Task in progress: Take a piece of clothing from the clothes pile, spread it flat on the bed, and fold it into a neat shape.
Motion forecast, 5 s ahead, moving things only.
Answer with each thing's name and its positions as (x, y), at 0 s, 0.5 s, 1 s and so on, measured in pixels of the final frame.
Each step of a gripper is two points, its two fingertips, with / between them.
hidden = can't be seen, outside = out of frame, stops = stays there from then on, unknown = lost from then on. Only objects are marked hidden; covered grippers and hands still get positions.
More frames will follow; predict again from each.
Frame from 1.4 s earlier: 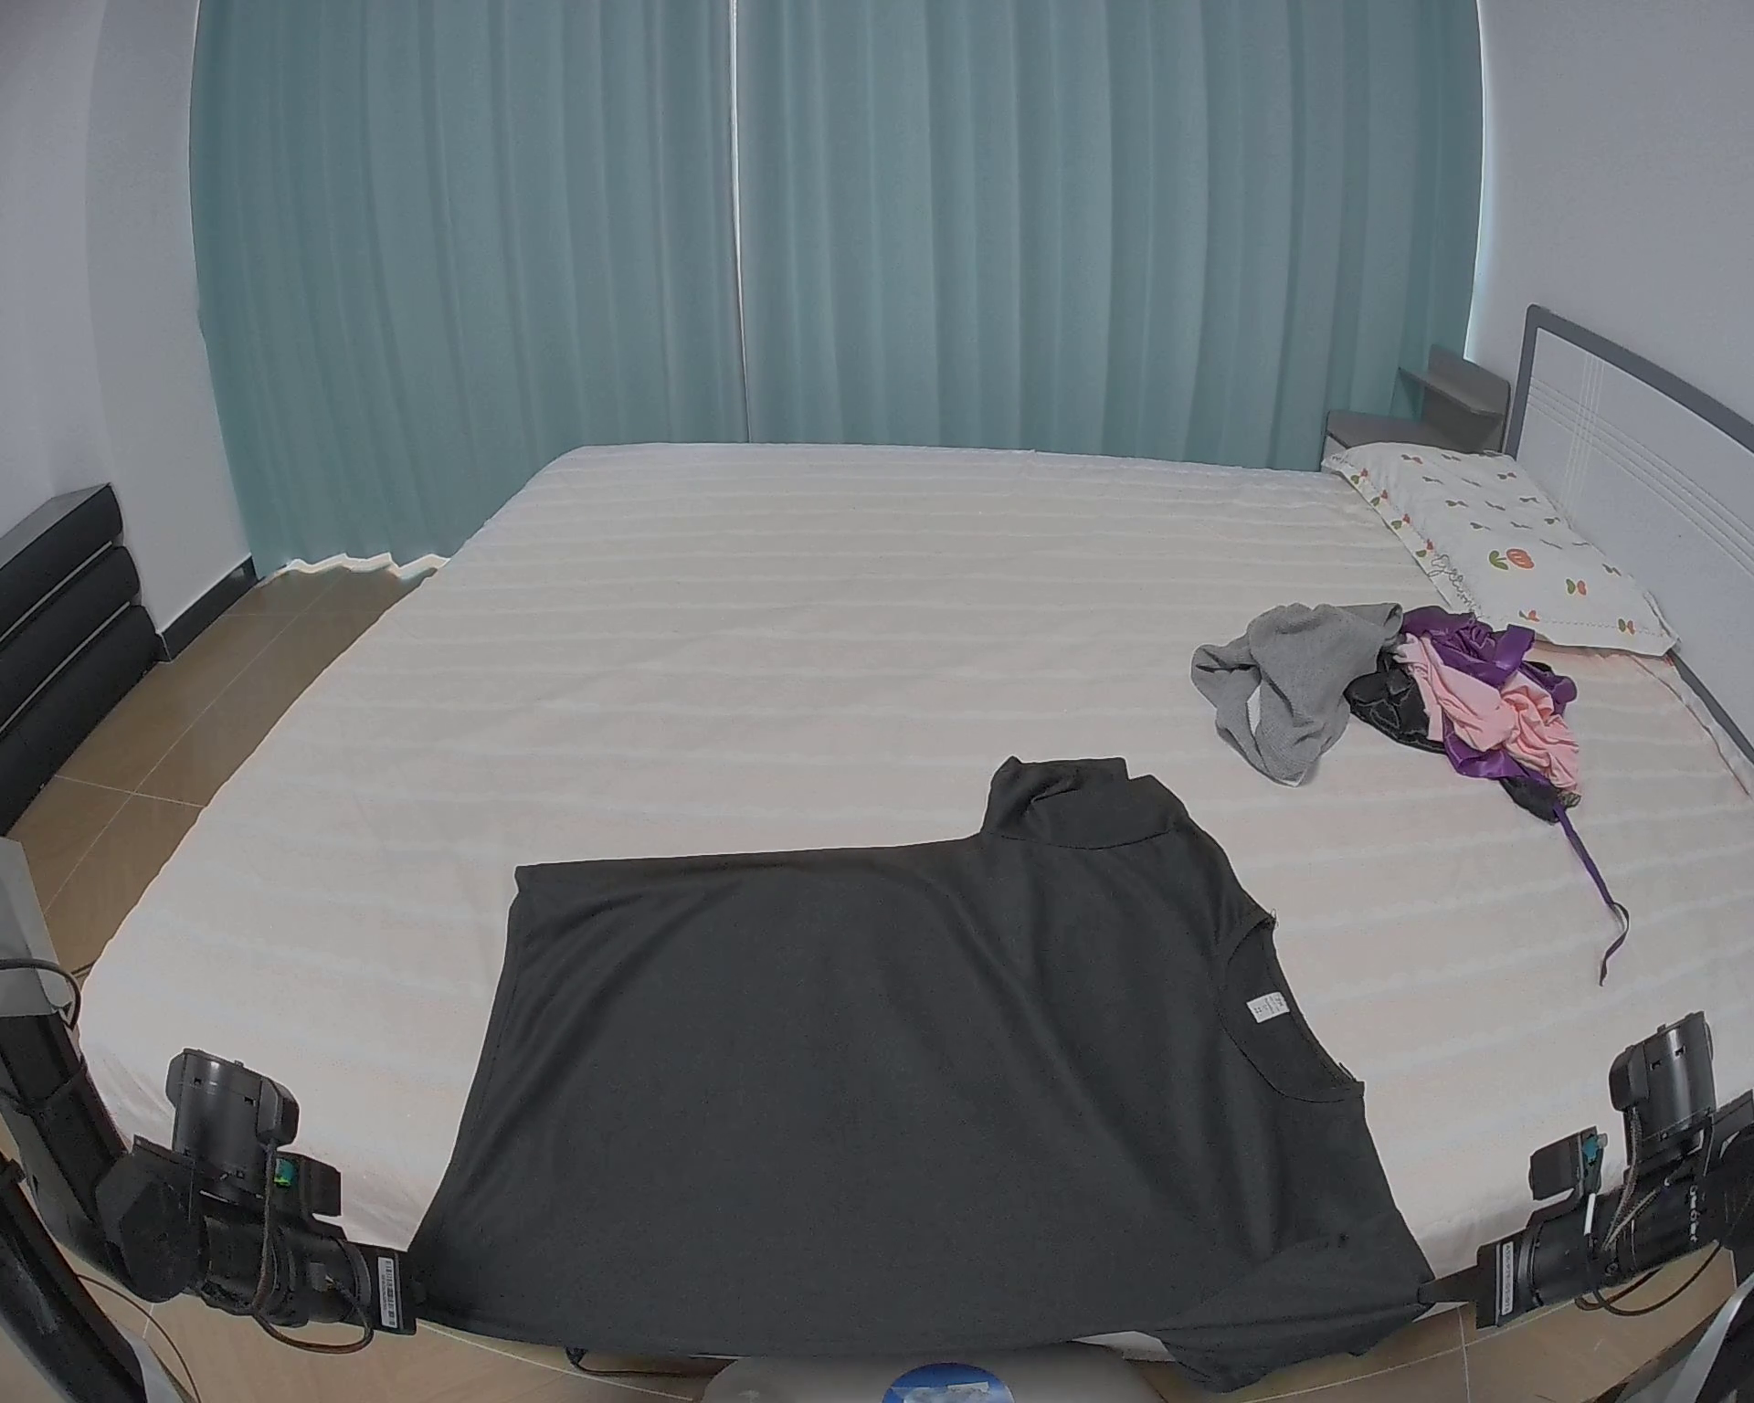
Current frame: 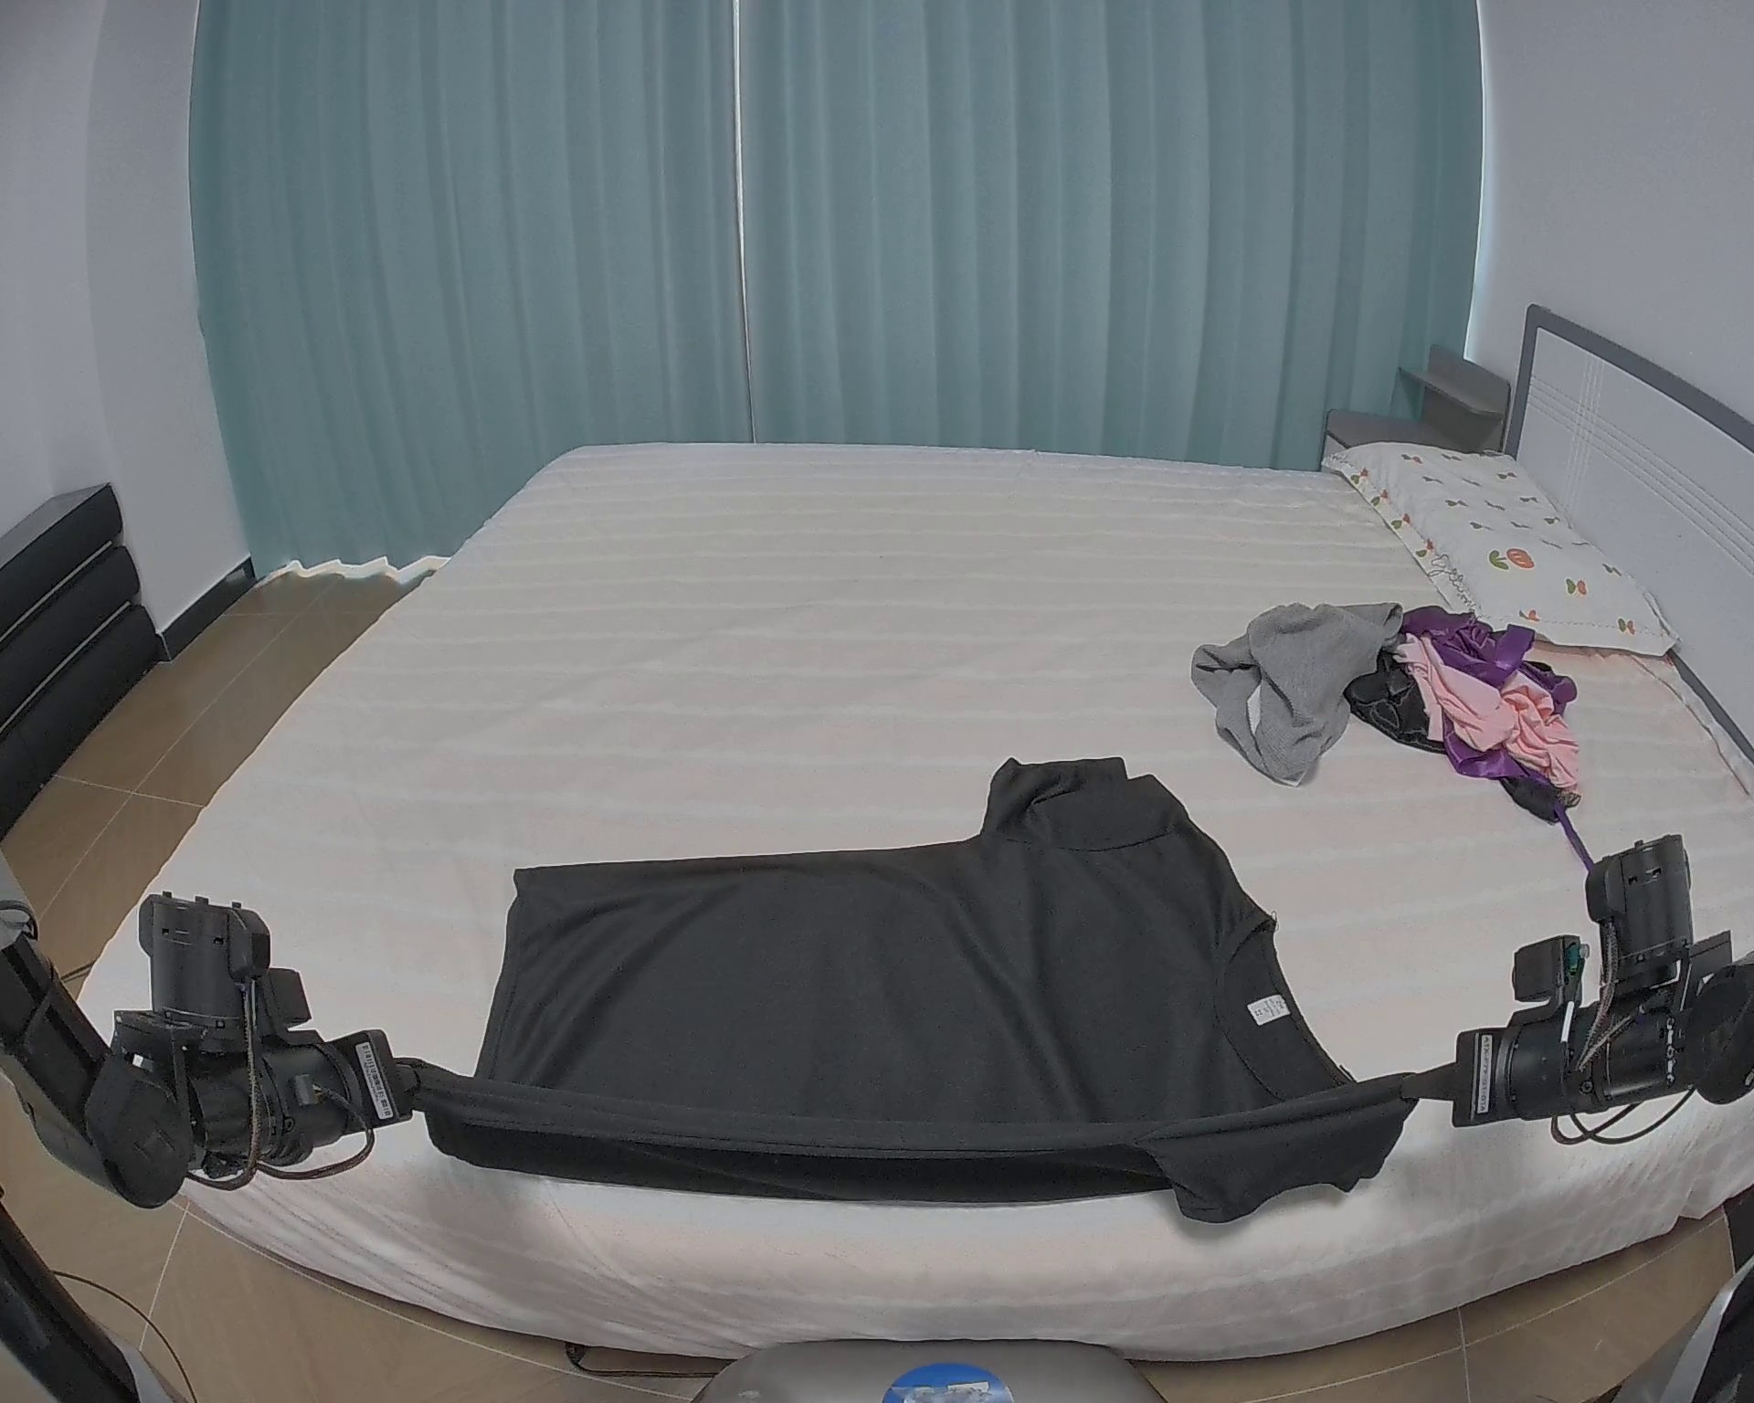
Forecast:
robot's left gripper: (402, 1081)/(408, 1079) (401, 1119)/(407, 1118) (414, 1097)/(420, 1095) (436, 1073)/(442, 1071) (441, 1066)/(447, 1064) (424, 1066)/(431, 1064) (441, 1053)/(447, 1051) (470, 1050)/(478, 1046) (432, 1060)/(519, 1000) (424, 1065)/(498, 981) (450, 1113)/(523, 1023)
robot's right gripper: (1408, 1091)/(1413, 1091) (1419, 1138)/(1425, 1137) (1402, 1082)/(1407, 1081) (1348, 1040)/(1353, 1040) (1355, 1021)/(1360, 1021) (1368, 1015)/(1374, 1015) (1346, 1015)/(1351, 1015) (1303, 1012)/(1311, 1012) (1257, 996)/(1348, 1023) (1277, 1011)/(1353, 1050) (1275, 1042)/(1351, 1080)

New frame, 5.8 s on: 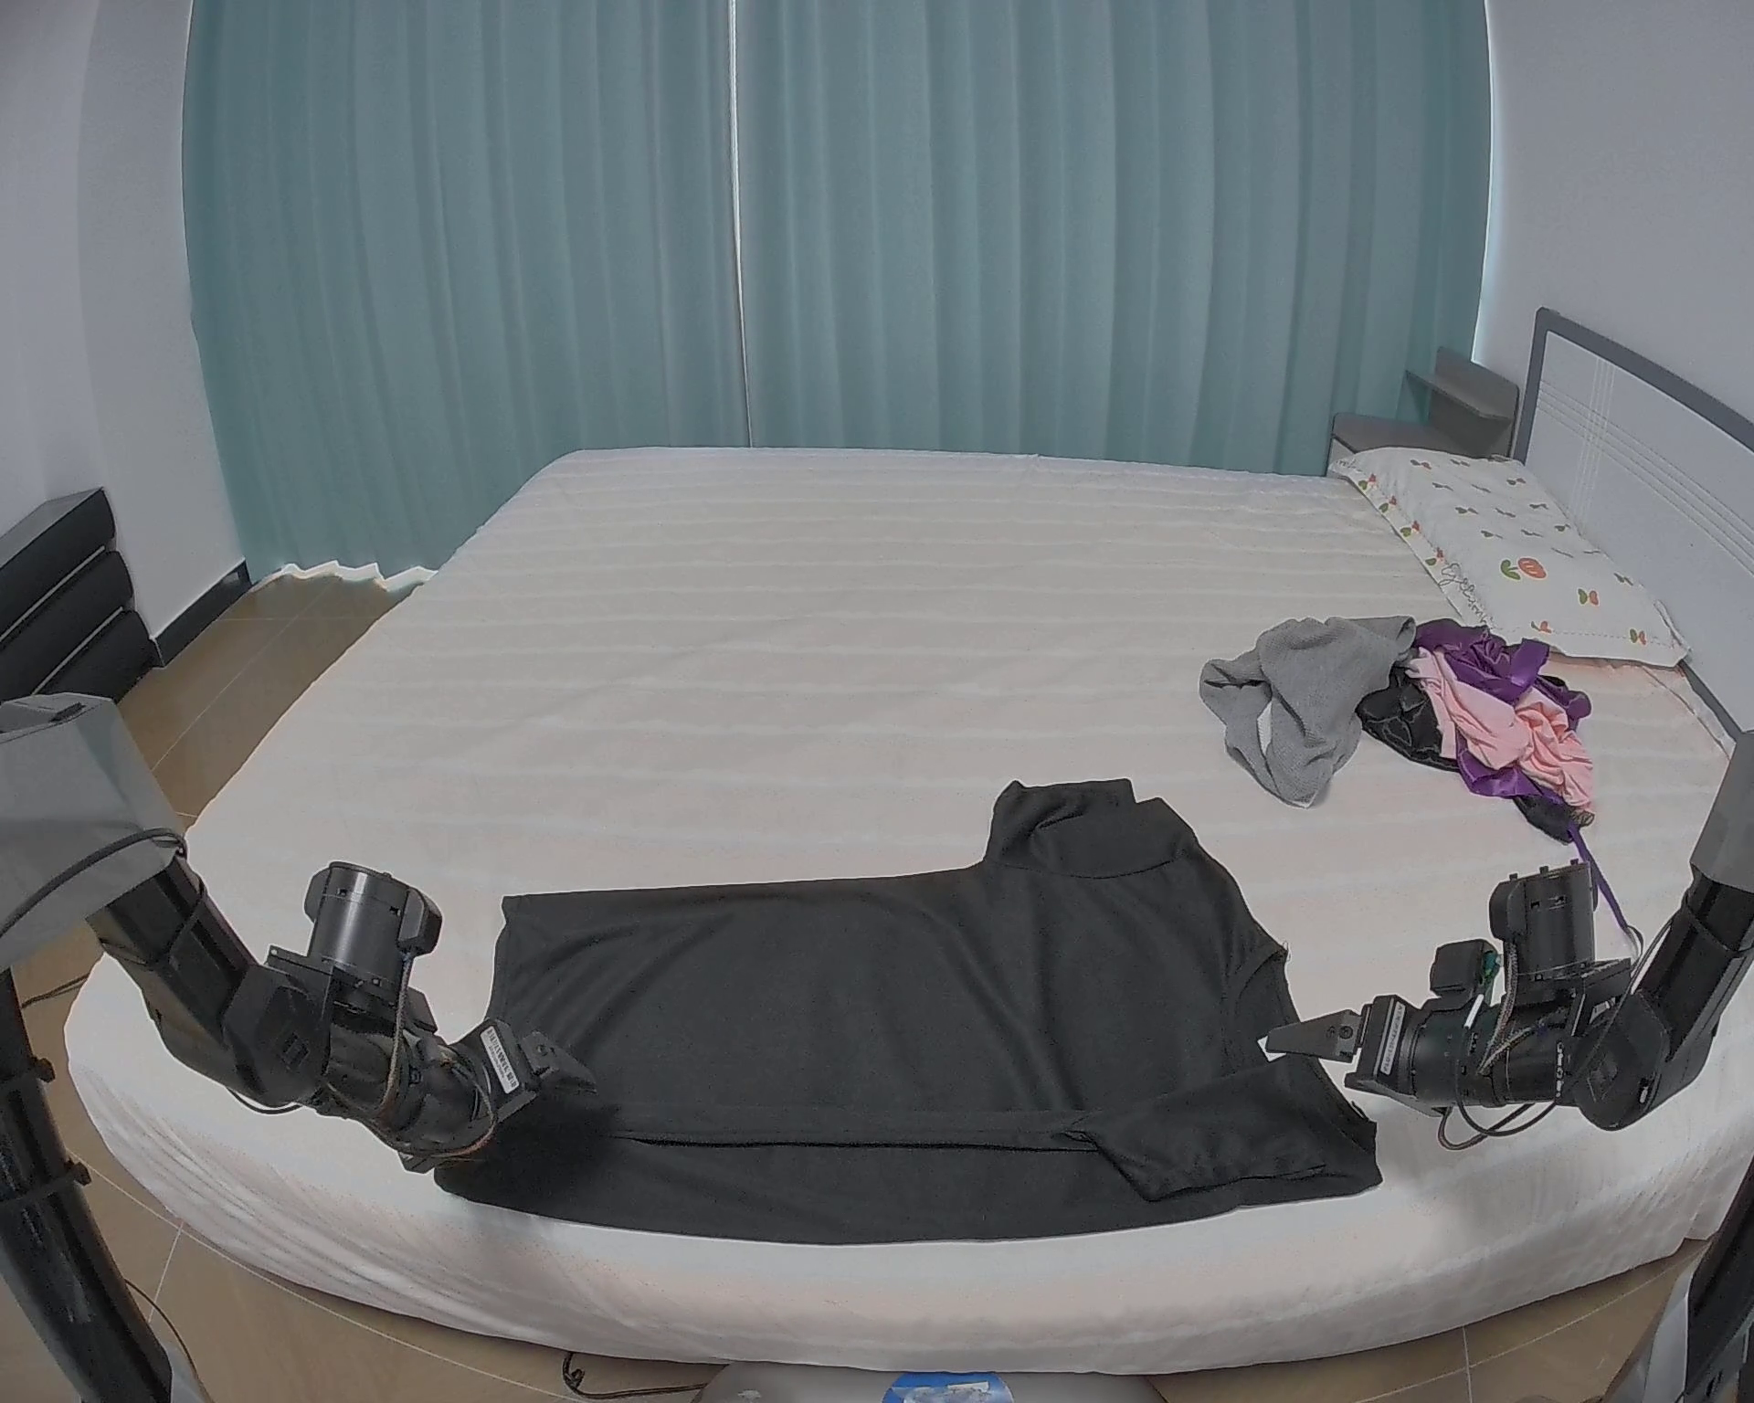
robot's left gripper: (487, 1153)/(585, 1086) (481, 1079)/(558, 990) (463, 1014)/(519, 914) (465, 1060)/(540, 980) (503, 1039)/(511, 1031) (479, 1053)/(483, 1048) (476, 1043)/(480, 1039) (477, 1045)/(481, 1040) (476, 1045)/(481, 1040) (473, 1050)/(477, 1045) (459, 1044)/(463, 1040)
robot's right gripper: (1272, 1046)/(1350, 1083) (1267, 1053)/(1345, 1089) (1266, 1059)/(1345, 1094) (1266, 1062)/(1344, 1098) (1262, 1064)/(1340, 1100) (1250, 1029)/(1321, 1063) (1227, 1039)/(1295, 1064) (1224, 1061)/(1291, 1081) (1266, 1078)/(1272, 1080) (1297, 1066)/(1300, 1067) (1345, 1032)/(1348, 1033)

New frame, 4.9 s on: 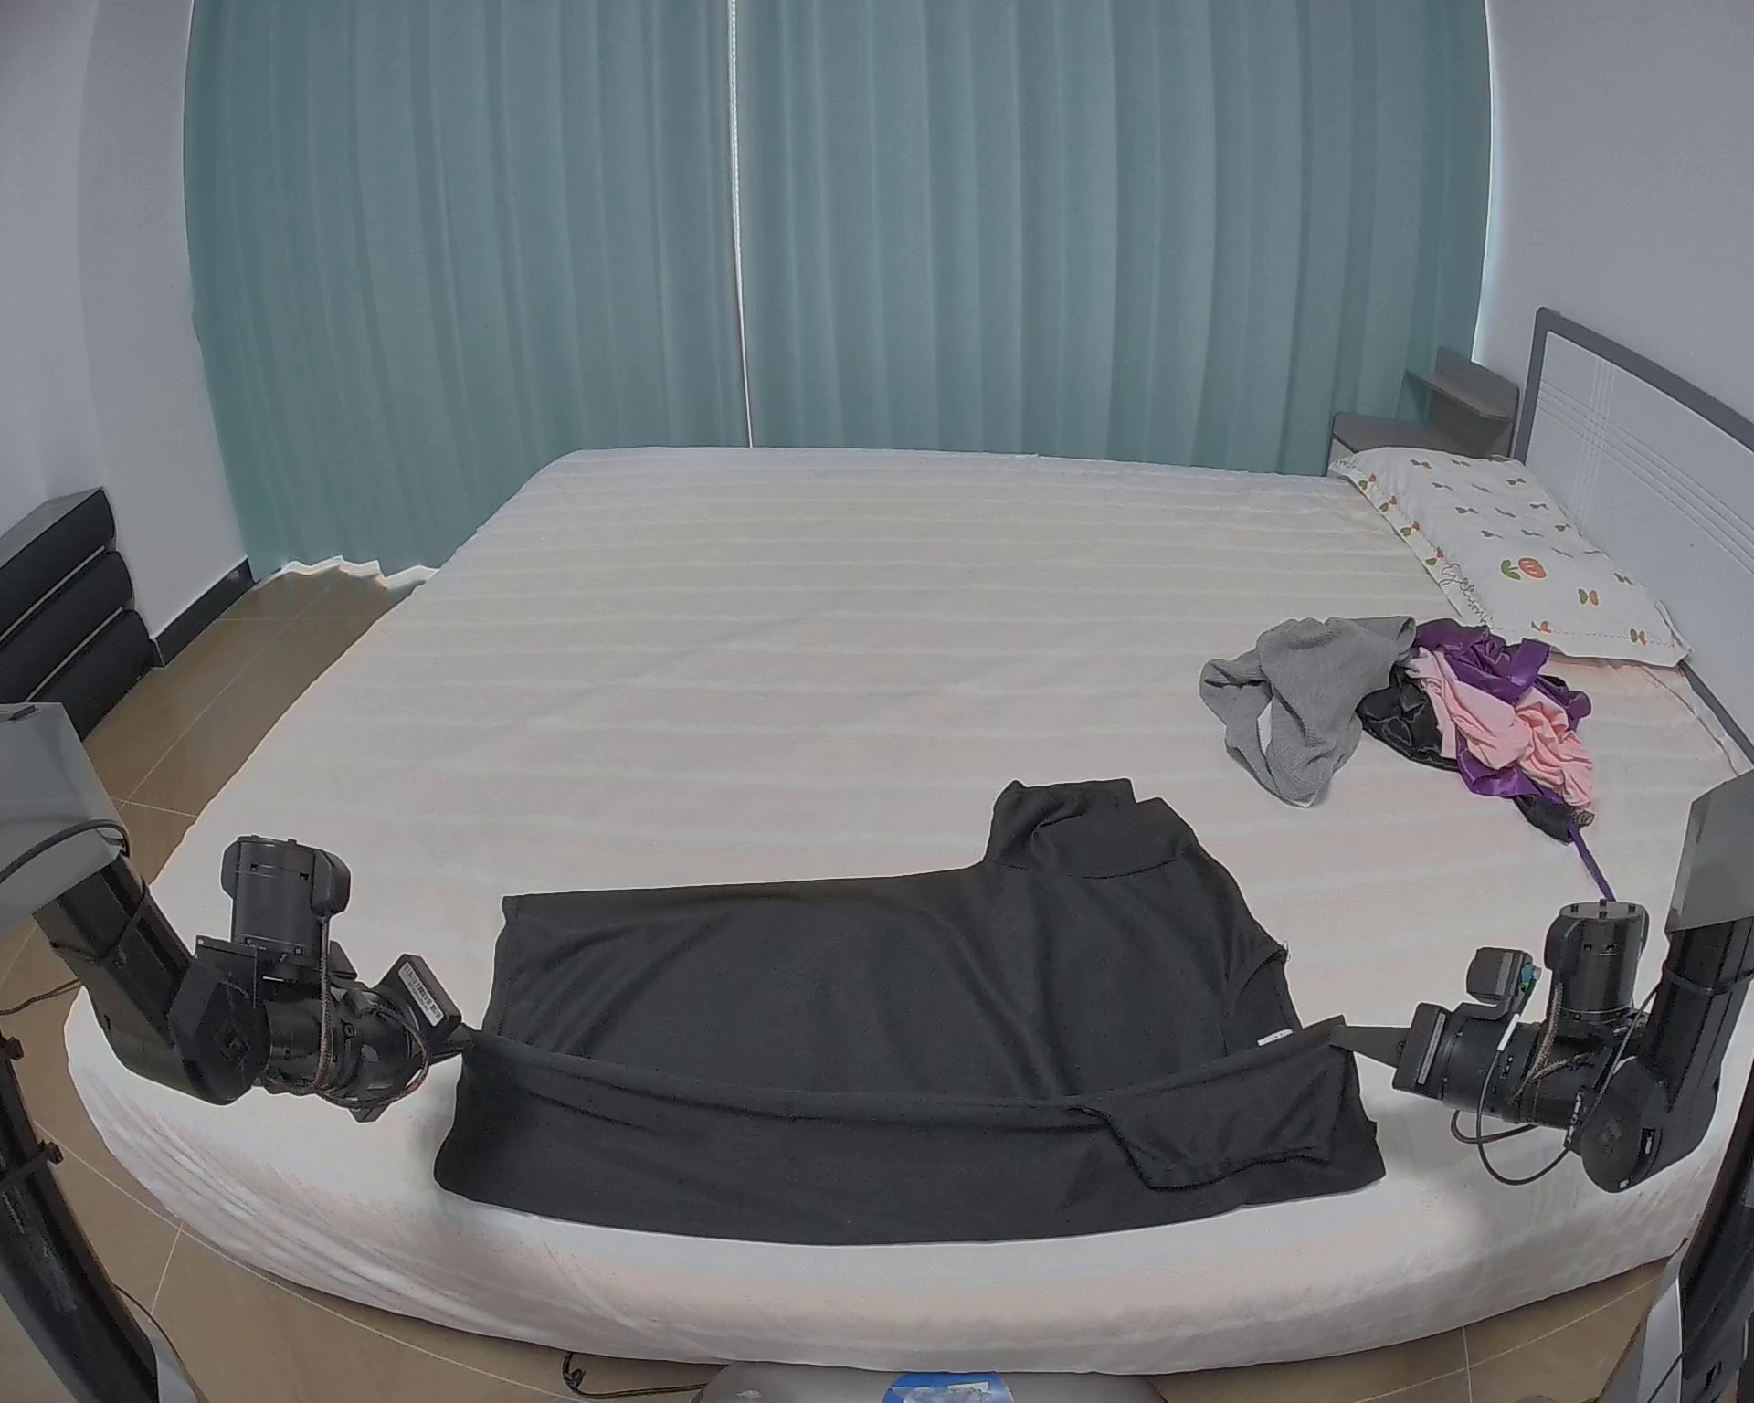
robot's left gripper: (461, 1046)/(466, 1041) (445, 1058)/(449, 1053) (430, 1079)/(435, 1075) (421, 1097)/(426, 1093) (406, 1113)/(412, 1110) (403, 1154)/(409, 1151) (409, 1136)/(415, 1133) (439, 1093)/(445, 1089) (462, 1080)/(468, 1076) (475, 1086)/(483, 1080) (440, 1109)/(525, 1034)
robot's right gripper: (1336, 1039)/(1339, 1040) (1360, 1017)/(1363, 1019) (1363, 1015)/(1366, 1017) (1373, 1038)/(1376, 1039) (1383, 1067)/(1386, 1068) (1401, 1093)/(1404, 1094) (1395, 1078)/(1399, 1079) (1342, 1021)/(1346, 1022) (1315, 1002)/(1319, 1003) (1304, 1012)/(1310, 1015) (1277, 987)/(1335, 1039)

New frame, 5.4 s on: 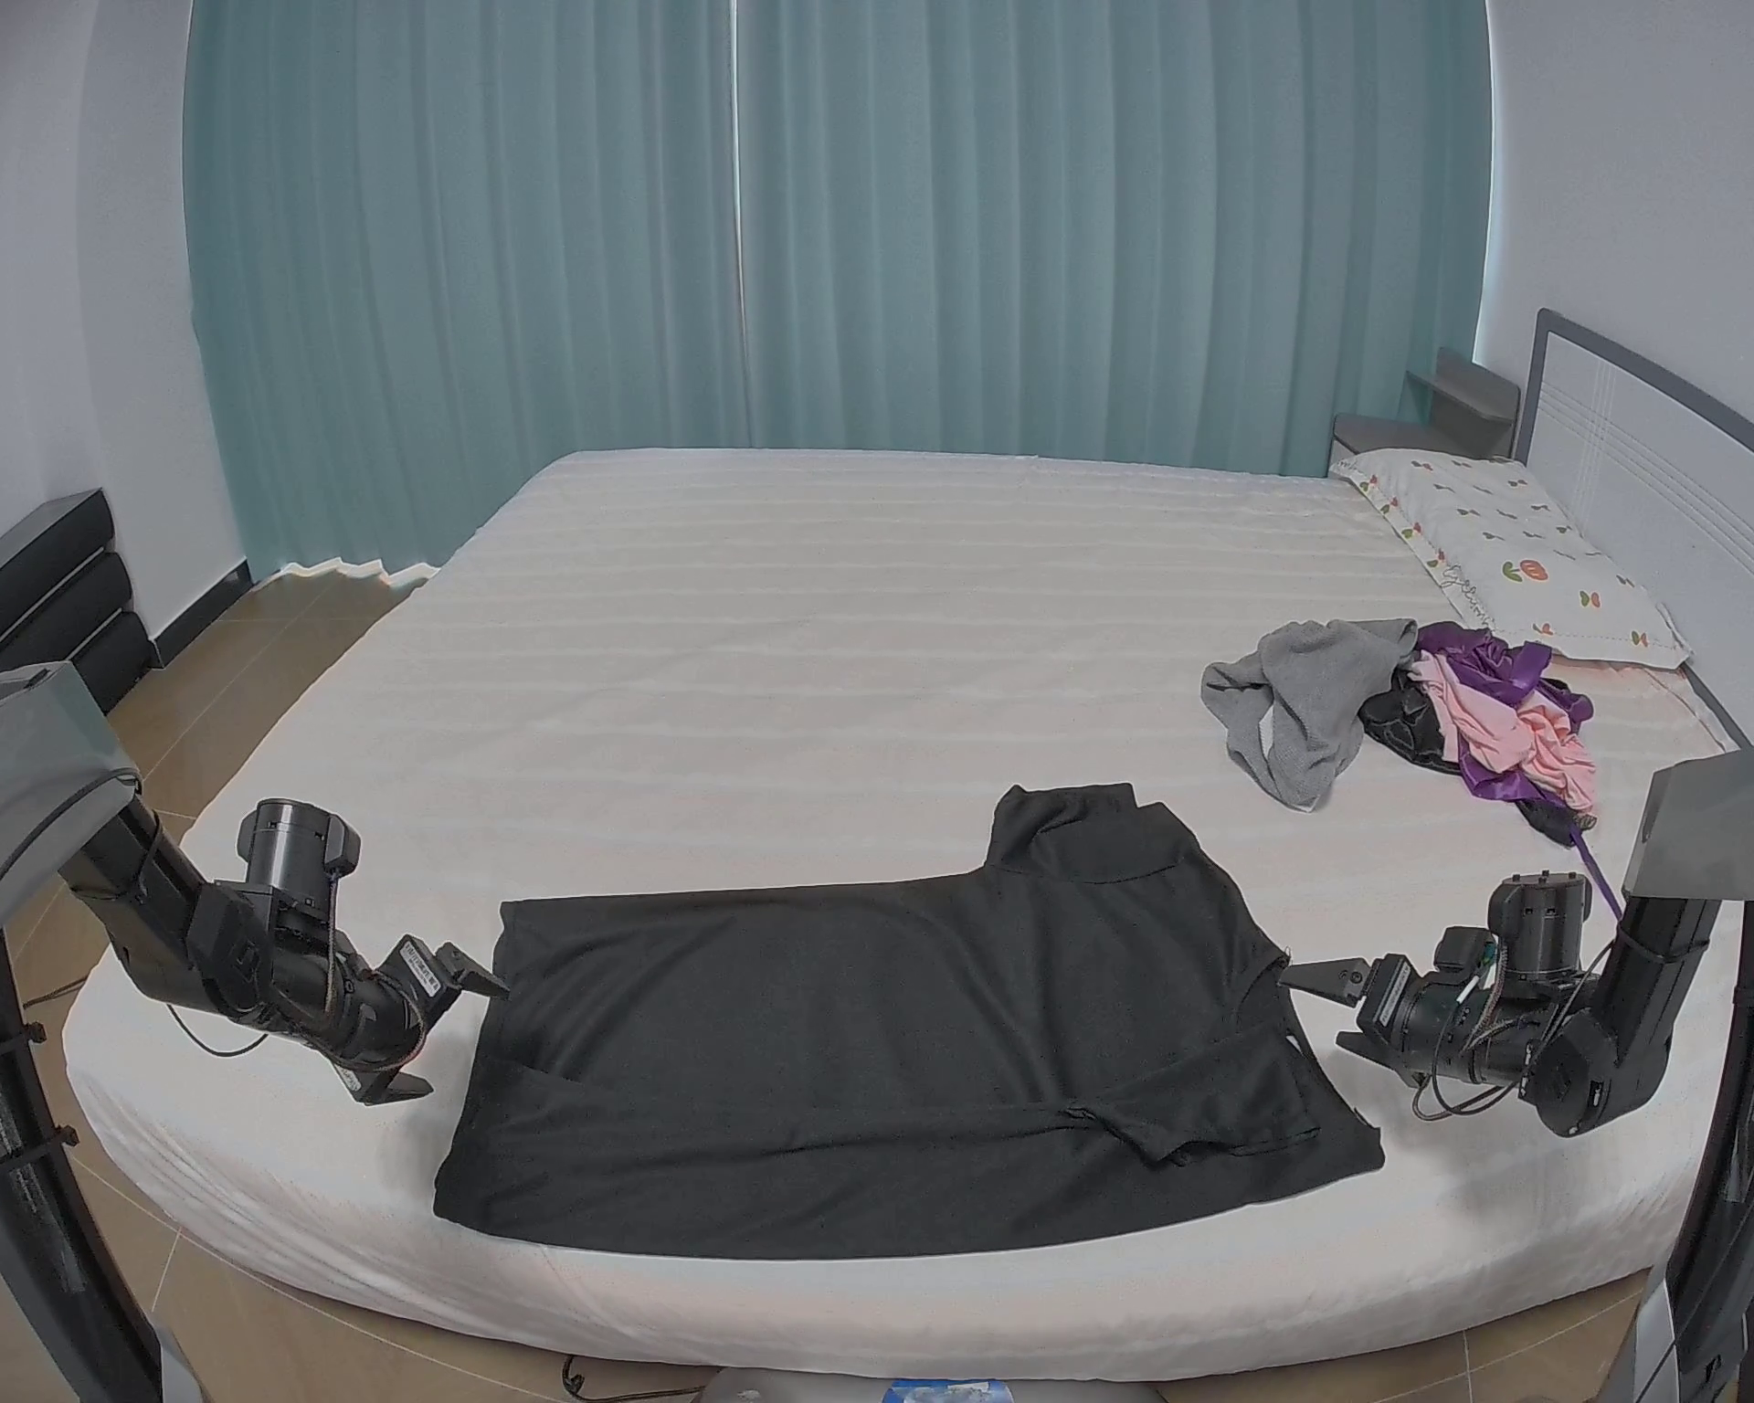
robot's left gripper: (431, 1087)/(504, 997) (431, 1083)/(501, 990) (441, 985)/(502, 894) (480, 927)/(548, 861) (487, 943)/(554, 879) (510, 908)/(514, 905) (493, 902)/(497, 898) (481, 909)/(484, 905) stops
robot's right gripper: (1287, 981)/(1341, 1041) (1287, 984)/(1341, 1044) (1282, 988)/(1336, 1048) (1278, 994)/(1326, 1061) (1276, 995)/(1323, 1058) (1274, 1000)/(1322, 1062) (1273, 1001)/(1320, 1064) (1273, 1002)/(1320, 1065) (1270, 954)/(1319, 1017) (1197, 846)/(1266, 900) (1146, 818)/(1220, 858)

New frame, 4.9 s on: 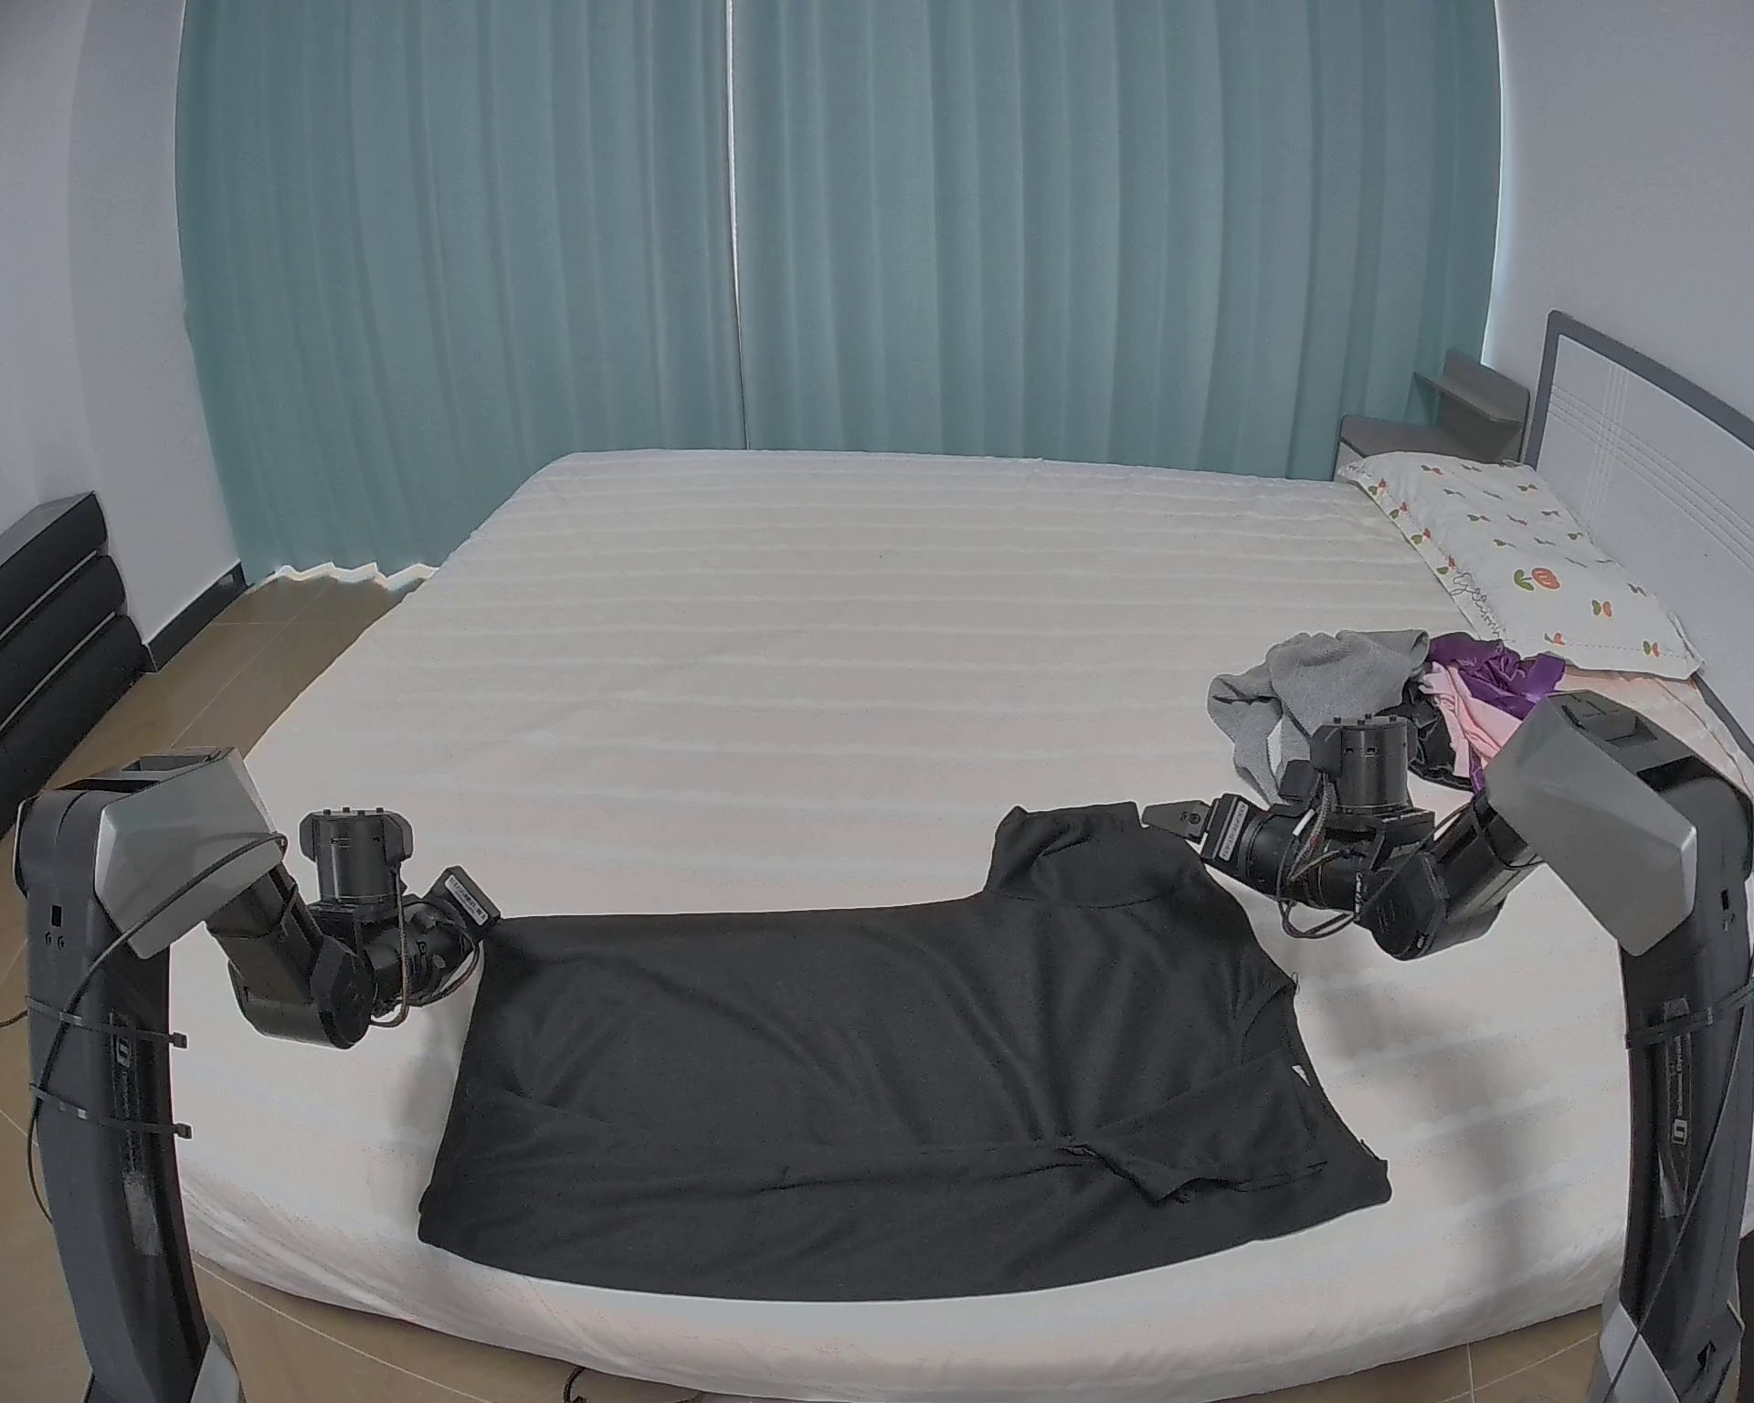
black T-shirt: (899, 1077) (900, 1077) (901, 1077) (900, 1066) (899, 1055) (899, 1053) (899, 1064) (899, 1079) (899, 1093) (901, 1110) (902, 1128)
robot's left gripper: (485, 922)/(488, 918) (485, 923)/(488, 919) (485, 920)/(488, 916) (475, 901)/(479, 897) (458, 872)/(461, 868) (455, 866)/(459, 862) (458, 876)/(462, 872) (457, 905)/(461, 901) (456, 935)/(460, 931) (445, 985)/(449, 982) (437, 1028)/(442, 1024)
robot's right gripper: (1150, 822)/(1225, 865) (1136, 822)/(1210, 858) (1186, 840)/(1190, 842) (1216, 804)/(1220, 806) (1233, 786)/(1236, 788) (1238, 790)/(1242, 792) (1242, 812)/(1246, 814) (1253, 842)/(1257, 845) (1262, 896)/(1266, 899) (1275, 933)/(1279, 936) (1295, 971)/(1299, 973)

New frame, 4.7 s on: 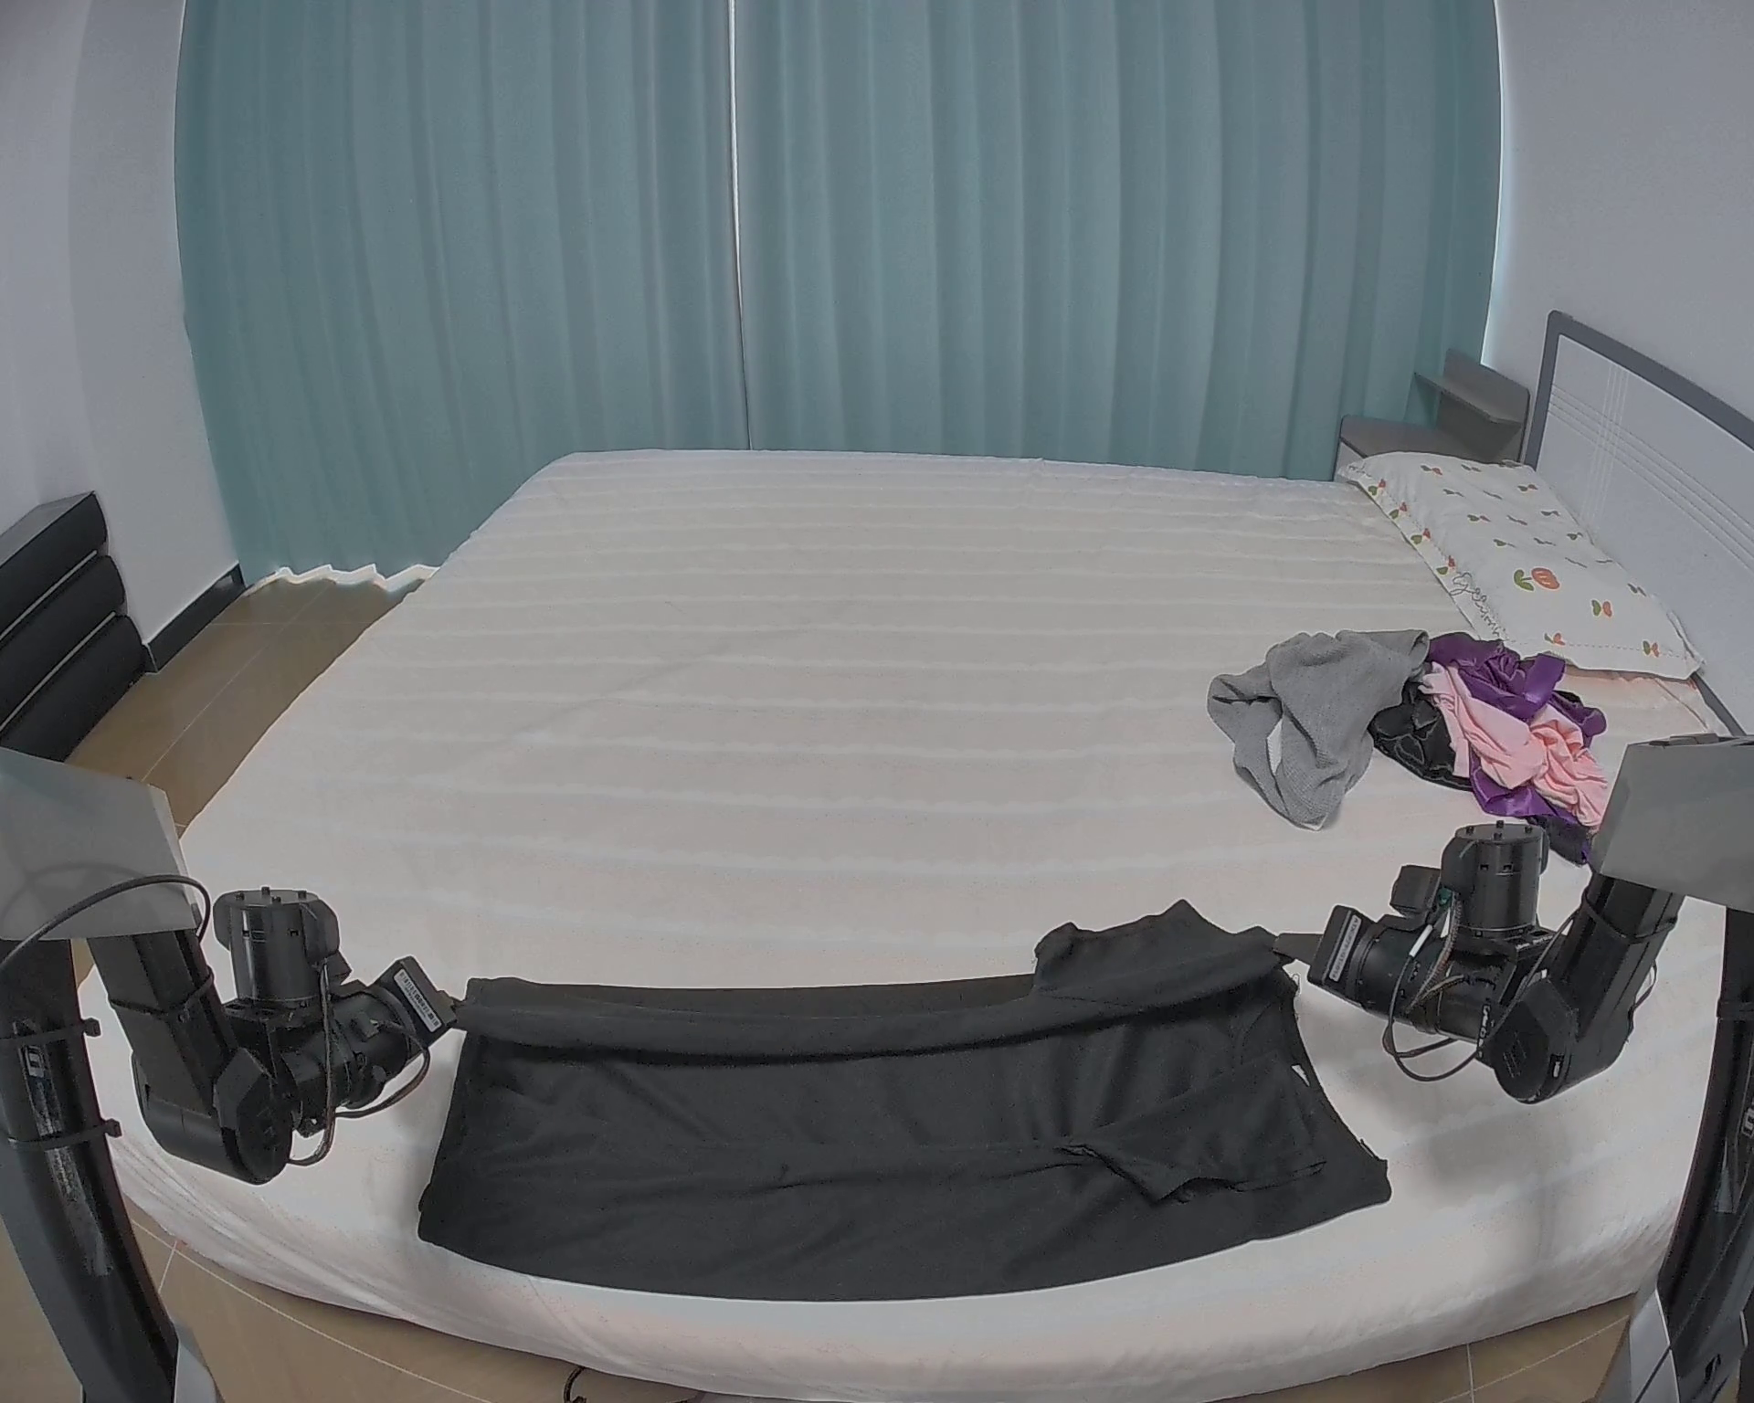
robot's left gripper: (442, 1005)/(446, 1001) (433, 1039)/(438, 1036) (434, 1083)/(438, 1080) (445, 1128)/(451, 1123) (409, 1131)/(491, 1075) (424, 1038)/(502, 976) (464, 1034)/(495, 1008) (449, 1025)/(452, 1021) stops
robot's right gripper: (1282, 946)/(1286, 948) (1311, 974)/(1314, 976) (1314, 1026)/(1319, 1028) (1312, 1067)/(1316, 1068) (1285, 1009)/(1358, 1038) (1266, 937)/(1330, 986) (1252, 942)/(1312, 999) (1251, 944)/(1309, 1005) (1265, 965)/(1280, 981) (1294, 959)/(1299, 964) (1296, 957)/(1303, 966)

